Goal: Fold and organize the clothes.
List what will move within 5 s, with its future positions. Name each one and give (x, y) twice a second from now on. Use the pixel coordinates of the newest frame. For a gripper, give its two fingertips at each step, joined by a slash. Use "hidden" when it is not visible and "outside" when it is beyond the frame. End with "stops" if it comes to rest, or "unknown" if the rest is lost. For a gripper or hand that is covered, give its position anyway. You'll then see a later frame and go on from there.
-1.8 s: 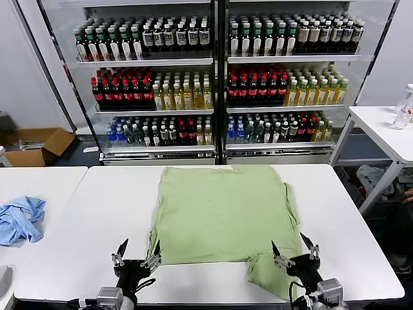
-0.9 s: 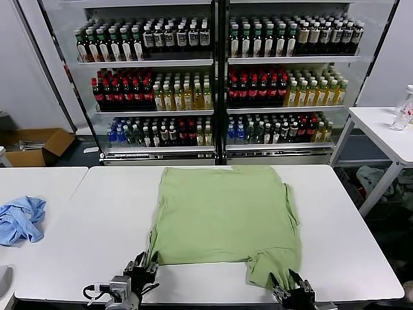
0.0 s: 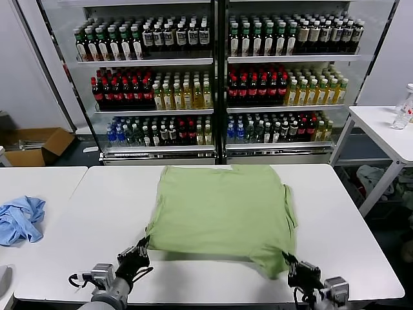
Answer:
light green polo shirt: (225, 213) (223, 201) (223, 200) (223, 200) (222, 199) (222, 201) (223, 213) (225, 224) (226, 233) stops
robot's left gripper: (147, 237)/(148, 237) (151, 218)/(152, 218) (157, 210)/(161, 210) (147, 222)/(166, 222) (145, 222)/(166, 223) (156, 222)/(164, 222) (151, 234)/(152, 234) (135, 252)/(137, 252) (119, 235)/(136, 234) (137, 200)/(159, 199) (155, 191)/(176, 190)
robot's right gripper: (288, 241)/(286, 241) (280, 208)/(278, 209) (276, 201)/(268, 204) (296, 211)/(275, 217) (299, 220)/(279, 224) (288, 227)/(283, 229) (293, 245)/(291, 245) (302, 258)/(293, 260) (296, 208)/(274, 214) (283, 174)/(261, 179) (279, 178)/(259, 181)

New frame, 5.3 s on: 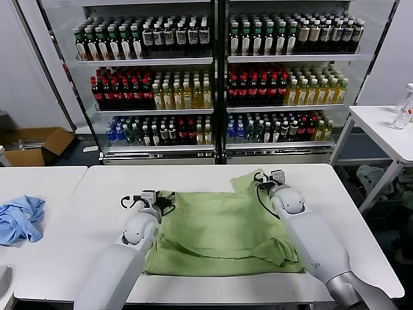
light green polo shirt: (226, 231) (225, 230) (225, 230) (226, 234) (226, 238) (227, 241) (226, 244) (219, 244) (212, 245) (188, 240) (171, 236)
robot's left gripper: (158, 192)/(174, 192) (160, 197)/(164, 197) (162, 194)/(163, 193) (162, 187)/(163, 187) (163, 203)/(165, 203) (156, 221)/(165, 220) (138, 239)/(162, 236) (150, 246)/(162, 244) (141, 244)/(143, 243) (80, 221)/(81, 220) (138, 203)/(139, 202)
robot's right gripper: (274, 180)/(259, 183) (264, 185)/(261, 185) (261, 176)/(260, 176) (270, 173)/(268, 174) (283, 200)/(282, 200) (292, 211)/(278, 215) (303, 211)/(278, 219) (306, 208)/(281, 215) (307, 200)/(281, 206) (308, 194)/(282, 200) (312, 191)/(286, 197)

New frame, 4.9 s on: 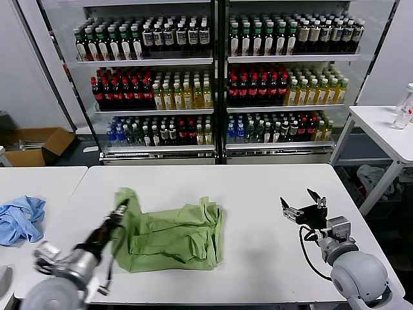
light green polo shirt: (169, 236) (180, 237) (184, 237) (184, 237) (184, 237) (183, 236) (165, 233) (108, 223) (124, 214) (191, 216) (196, 218)
robot's left gripper: (121, 203)/(122, 202) (187, 204)/(188, 203) (194, 208)/(206, 205) (137, 229)/(159, 222) (142, 238)/(162, 230) (154, 230)/(159, 225) (148, 221)/(148, 220) (74, 201)/(74, 200) (130, 190)/(131, 190) (214, 194)/(218, 193) (208, 189)/(226, 188)
robot's right gripper: (311, 191)/(285, 198) (314, 189)/(288, 196) (308, 186)/(282, 193) (311, 187)/(285, 193) (318, 188)/(291, 193) (320, 188)/(292, 192) (324, 183)/(296, 187) (316, 179)/(288, 184) (314, 178)/(286, 183) (318, 173)/(289, 178) (289, 190)/(264, 194)

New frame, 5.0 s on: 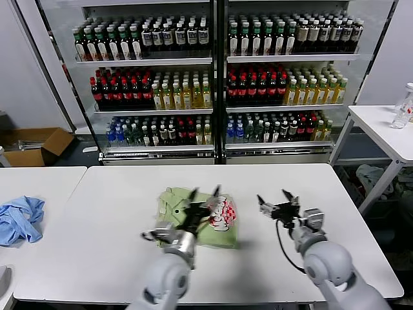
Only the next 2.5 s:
light green polo shirt: (196, 218) (196, 218) (197, 218) (210, 215) (224, 211) (232, 209)
robot's left gripper: (208, 189)/(226, 188) (130, 196)/(153, 189) (115, 198)/(138, 190) (118, 200)/(141, 193) (116, 203)/(141, 198) (103, 205)/(131, 203)
robot's right gripper: (289, 190)/(264, 194) (248, 206)/(227, 210) (238, 215)/(229, 217) (254, 211)/(253, 211) (281, 186)/(271, 189) (309, 177)/(281, 180)

